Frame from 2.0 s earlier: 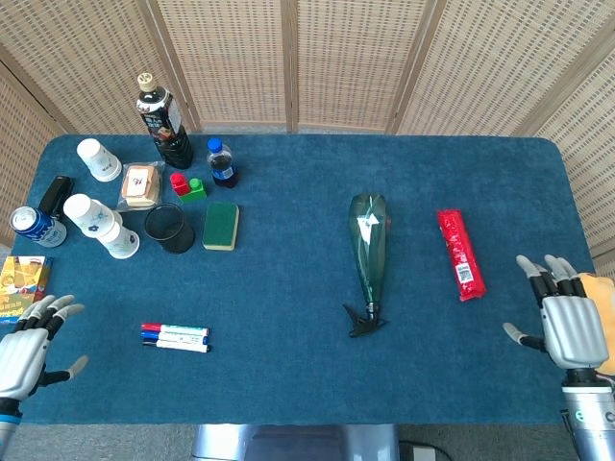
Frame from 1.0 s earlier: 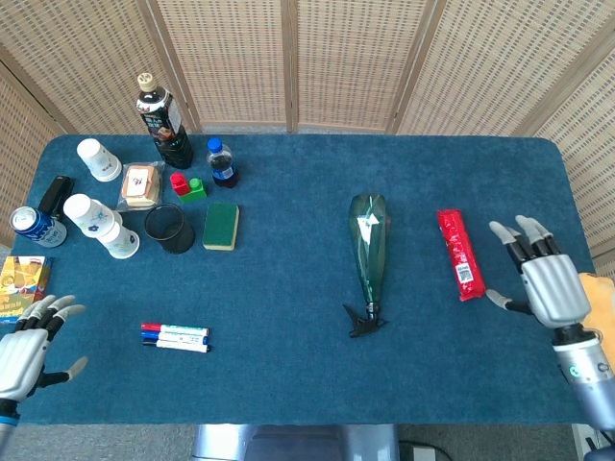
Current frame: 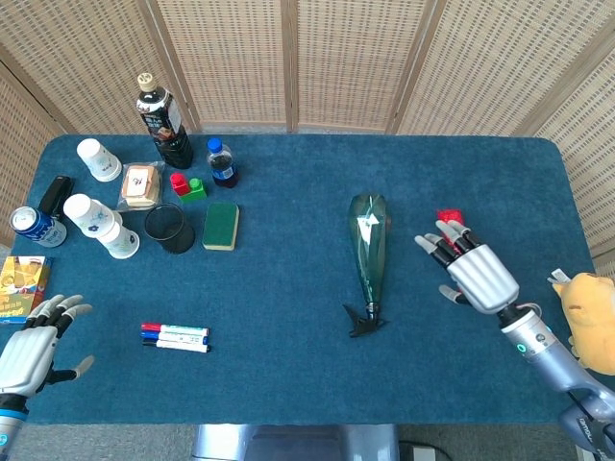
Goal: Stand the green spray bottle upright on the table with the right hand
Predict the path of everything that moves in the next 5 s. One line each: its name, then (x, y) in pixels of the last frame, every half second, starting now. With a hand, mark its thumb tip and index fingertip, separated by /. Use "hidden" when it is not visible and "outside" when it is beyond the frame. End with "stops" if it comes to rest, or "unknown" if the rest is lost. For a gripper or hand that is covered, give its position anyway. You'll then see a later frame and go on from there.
green spray bottle: (369, 255) (369, 255) (369, 255) (369, 255) (369, 255) (369, 255) (369, 255) (369, 255) (369, 255) (384, 256) (390, 263)
left robot hand: (92, 358)/(91, 307) (92, 359)/(91, 308) (93, 362)/(92, 311) (94, 364)/(93, 313) (99, 363)/(98, 314) (98, 364)/(96, 315) (95, 367)/(94, 317) (99, 368)/(98, 318) (101, 372)/(99, 321) stops
right robot hand: (440, 287)/(416, 238) (422, 298)/(391, 257) (406, 305)/(368, 270) (390, 305)/(350, 277) (379, 309)/(339, 289) (372, 314)/(333, 295) (369, 316)/(331, 297) (373, 315)/(336, 297) (376, 312)/(344, 293) (371, 317)/(354, 304) (364, 324)/(342, 307)

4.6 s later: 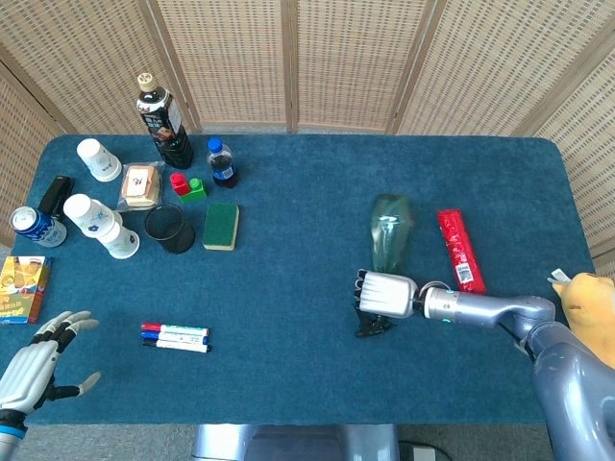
green spray bottle: (387, 256) (391, 264) (384, 272) (369, 265) (369, 250) (369, 242) (366, 236) (366, 223) (375, 216) (382, 219) (385, 219)
left robot hand: (99, 374)/(98, 323) (97, 374)/(96, 323) (96, 372)/(93, 320) (97, 369)/(95, 317) (94, 364)/(93, 312) stops
right robot hand: (370, 318)/(357, 306) (362, 326)/(339, 307) (341, 316)/(328, 290) (329, 277)/(330, 251) (336, 240)/(343, 216) (341, 224)/(350, 202) (342, 216)/(353, 198) (348, 199)/(363, 184) (359, 196)/(374, 181) (365, 202)/(378, 189) (372, 204)/(386, 189)

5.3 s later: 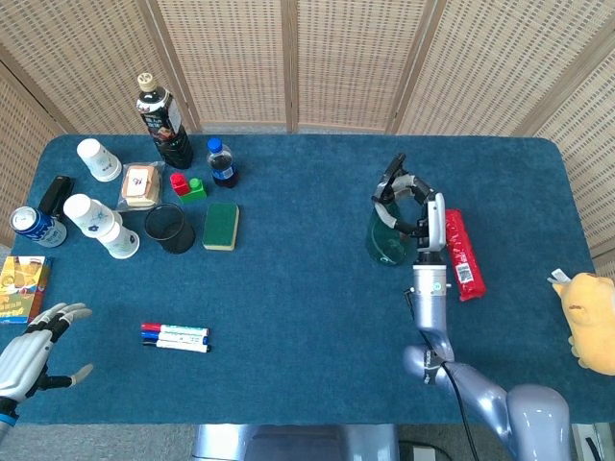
right robot hand: (376, 205)/(391, 189) (379, 206)/(396, 192) (377, 211)/(393, 193) (370, 213)/(383, 192) (369, 214)/(377, 192) (368, 215)/(375, 193) (366, 218)/(373, 195) (364, 220)/(372, 194) (364, 220)/(370, 193) (369, 217)/(369, 190) (374, 213)/(371, 186)

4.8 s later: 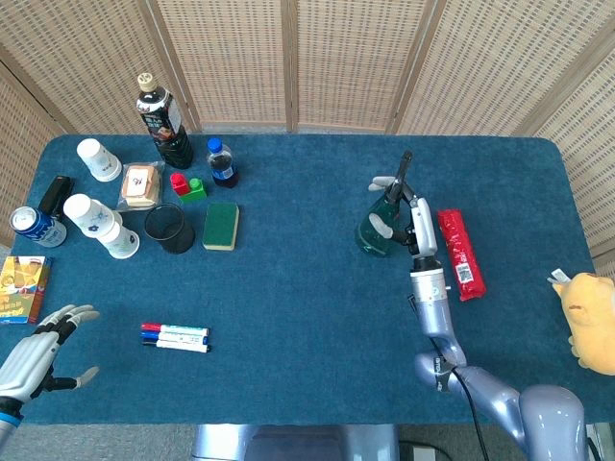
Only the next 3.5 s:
left robot hand: (98, 368)/(99, 314) (99, 368)/(100, 314) (100, 368)/(102, 314) (103, 367)/(105, 313) (102, 366)/(104, 312) (93, 366)/(90, 313) (78, 368)/(73, 315) (72, 373)/(65, 321)
right robot hand: (371, 215)/(370, 187) (380, 210)/(375, 183) (390, 205)/(385, 178) (405, 210)/(404, 181) (432, 228)/(428, 197) (466, 248)/(469, 214) (488, 276)/(499, 238) (510, 301)/(524, 262)

